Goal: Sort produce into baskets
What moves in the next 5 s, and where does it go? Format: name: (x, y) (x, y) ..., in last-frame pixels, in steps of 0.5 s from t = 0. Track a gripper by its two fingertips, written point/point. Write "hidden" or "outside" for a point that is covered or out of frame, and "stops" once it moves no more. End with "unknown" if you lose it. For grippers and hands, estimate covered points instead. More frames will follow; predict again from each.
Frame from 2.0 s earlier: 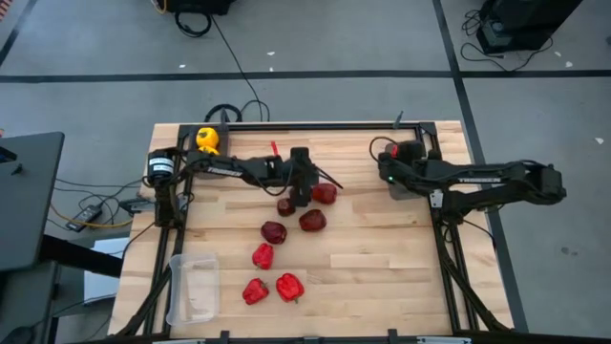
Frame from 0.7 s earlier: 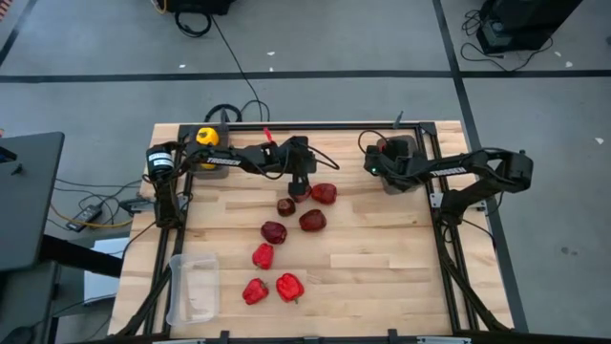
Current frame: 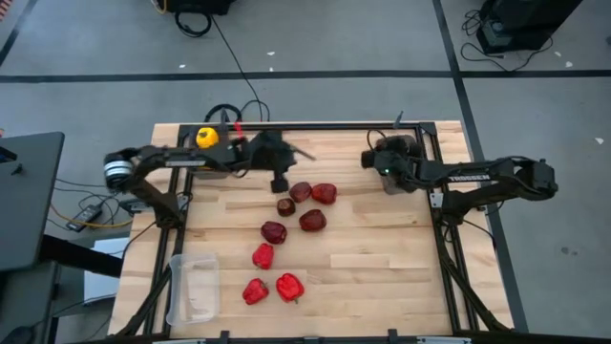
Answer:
small red bell pepper: (263, 256) (263, 256) (263, 256) (263, 258) (267, 245) stops
robot's left gripper: (295, 164)/(295, 164) (267, 200)/(267, 200) (260, 240)/(255, 252) (264, 268)/(256, 278) (265, 255)/(259, 261) (255, 237)/(253, 246) (258, 256)/(256, 264) (264, 261)/(262, 270) (276, 271)/(273, 280) stops
robot's right gripper: (375, 142)/(386, 140) (330, 182)/(335, 173) (326, 200)/(330, 190) (324, 227)/(327, 215) (325, 227)/(329, 215) (325, 229)/(329, 217) (320, 247)/(321, 235) (319, 261)/(318, 248) (311, 290)/(308, 280) (306, 311)/(300, 305) (301, 306)/(295, 301)

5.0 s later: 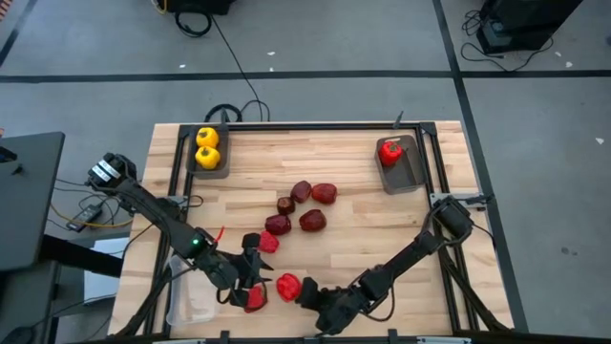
large red bell pepper: (289, 287) (287, 286) (283, 284) (276, 281) (273, 279) (273, 279) (275, 281) (277, 282) (277, 282) hidden hidden
robot's left gripper: (273, 271)/(271, 280) (273, 270)/(271, 280) (273, 271)/(272, 280) (274, 271)/(272, 281) (282, 283)/(280, 294) (268, 272)/(273, 291) (267, 270)/(279, 281) (294, 259)/(303, 270) (288, 273)/(300, 285) (267, 300)/(286, 318) (267, 275)/(284, 296)
robot's right gripper: (301, 306)/(295, 301) (299, 304)/(292, 300) (295, 304)/(291, 301) (290, 292)/(289, 292) (300, 288)/(298, 278) (302, 272)/(301, 262) (311, 259)/(310, 250) (320, 254)/(320, 245) (317, 253)/(316, 241) (318, 258)/(316, 233) (317, 255)/(316, 230)

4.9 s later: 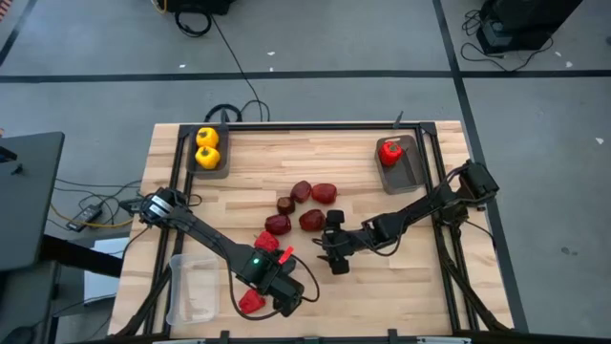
large red bell pepper: hidden hidden (279, 283) hidden (310, 263) (332, 248) (342, 244) (345, 243) (346, 243) (348, 240) (351, 238)
robot's left gripper: (268, 278)/(285, 298) (274, 273)/(289, 294) (272, 270)/(287, 291) (284, 267)/(296, 283) (315, 245)/(325, 264) (333, 234)/(343, 254) (345, 229)/(354, 250) (347, 229)/(357, 250) (347, 228)/(357, 250) (353, 234)/(361, 258) (352, 227)/(363, 255)
robot's right gripper: (318, 257)/(316, 231) (317, 254)/(316, 228) (316, 253)/(316, 228) (322, 253)/(323, 233) (347, 245)/(346, 229) (353, 255)/(350, 240) (350, 250)/(349, 236) (352, 249)/(352, 234) (353, 245)/(354, 232) (354, 250)/(353, 242) (354, 243)/(354, 241)

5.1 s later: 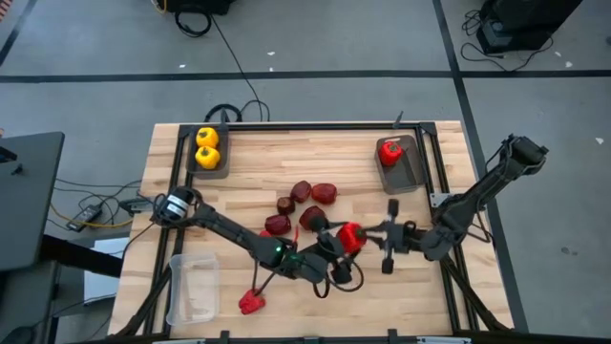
large red bell pepper: (351, 237) (387, 174) (396, 168) (395, 171) stops
robot's left gripper: (347, 222)/(360, 249) (328, 226)/(336, 252) (349, 208)/(352, 235) (325, 178)/(332, 203) (282, 155)/(298, 174) (270, 165)/(283, 182) (266, 229)/(269, 245) (258, 275)/(258, 289) (244, 297)/(241, 310) stops
robot's right gripper: (356, 232)/(357, 230) (393, 168)/(394, 167) (402, 159)/(404, 158) (399, 169)/(400, 169) (392, 173)/(397, 170) (384, 159)/(395, 154) (352, 167)/(360, 159) (319, 229)/(321, 218) (280, 281)/(279, 270) (265, 299)/(262, 290) (263, 299)/(262, 290)

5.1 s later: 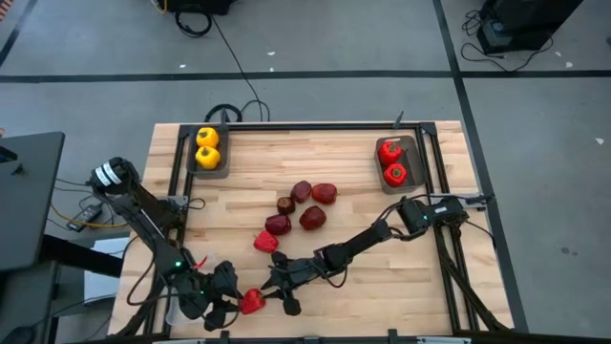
red bell pepper: (251, 301) (252, 301) (251, 300) (293, 267) (352, 226) (387, 194) (399, 173) (411, 153) (404, 156) stops
robot's left gripper: (242, 300)/(241, 311) (243, 301)/(241, 312) (244, 295)/(244, 306) (253, 289)/(253, 300) (269, 269)/(270, 280) (295, 239)/(295, 251) (301, 215)/(302, 225) stops
robot's right gripper: (263, 299)/(261, 291) (262, 297)/(261, 294) (262, 296)/(262, 296) (295, 274)/(295, 274) (373, 227)/(373, 227) (401, 190)/(401, 189) (414, 159)/(414, 159) (412, 153)/(412, 153) (402, 156)/(403, 156) (408, 160)/(411, 158) (414, 149)/(420, 144)

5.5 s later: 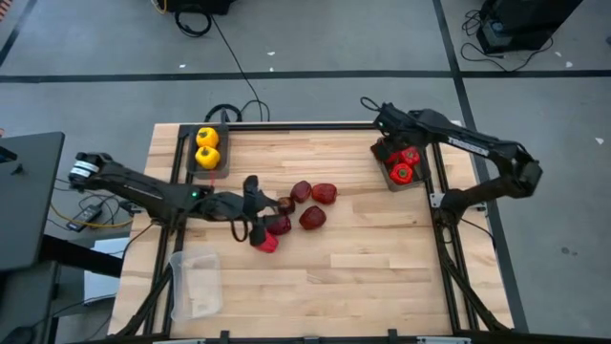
small red bell pepper: (266, 243) (266, 243) (275, 243) (286, 244) (295, 245) (302, 249) (308, 250) (313, 245) stops
dark purple-red apple: (278, 225) (278, 225) (281, 220) (284, 215) (287, 211) (286, 208) stops
small dark apple: (285, 205) (285, 205) (285, 201) (285, 196) (285, 191) stops
robot's left gripper: (282, 204)/(284, 215) (273, 210)/(276, 221) (264, 229)/(268, 238) (254, 232)/(259, 241) (286, 253)/(287, 265) (281, 245)/(284, 255) (298, 245)/(299, 256) (307, 262)/(306, 274) (304, 267)/(302, 278) (297, 251)/(296, 262) (305, 239)/(304, 250)
robot's right gripper: (391, 144)/(397, 140) (344, 183)/(348, 176) (304, 223)/(305, 215) (303, 237)/(304, 229) (302, 243)/(303, 235) (318, 253)/(319, 245) (318, 279)/(318, 271) (332, 243)/(334, 236) (337, 257)/(340, 249) (325, 253)/(328, 247) (326, 243)/(329, 237)

